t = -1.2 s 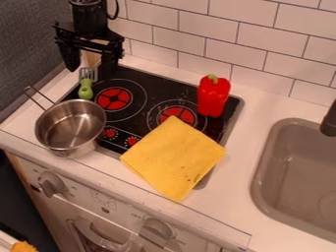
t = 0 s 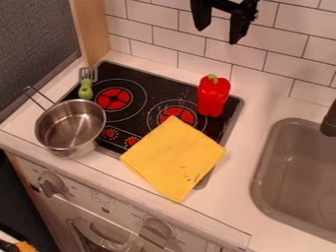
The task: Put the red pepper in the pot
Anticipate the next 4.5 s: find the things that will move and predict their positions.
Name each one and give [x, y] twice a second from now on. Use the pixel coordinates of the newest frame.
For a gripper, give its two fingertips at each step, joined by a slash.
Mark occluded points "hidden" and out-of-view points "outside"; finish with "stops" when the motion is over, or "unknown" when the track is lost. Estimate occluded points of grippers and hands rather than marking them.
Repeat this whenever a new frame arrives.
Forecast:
red bell pepper: [213, 96] [213, 96] [213, 96] [216, 97] [203, 95] [135, 91] [89, 94] [75, 109] [67, 119] [66, 123]
black robot gripper: [201, 30]/[233, 44] [203, 56]/[234, 70] [205, 83]/[236, 96] [209, 84]/[221, 90] [197, 79]/[205, 83] [124, 74]/[133, 77] [76, 77]/[85, 80] [63, 93]/[73, 95] [52, 100]/[67, 103] [43, 94]/[72, 101]

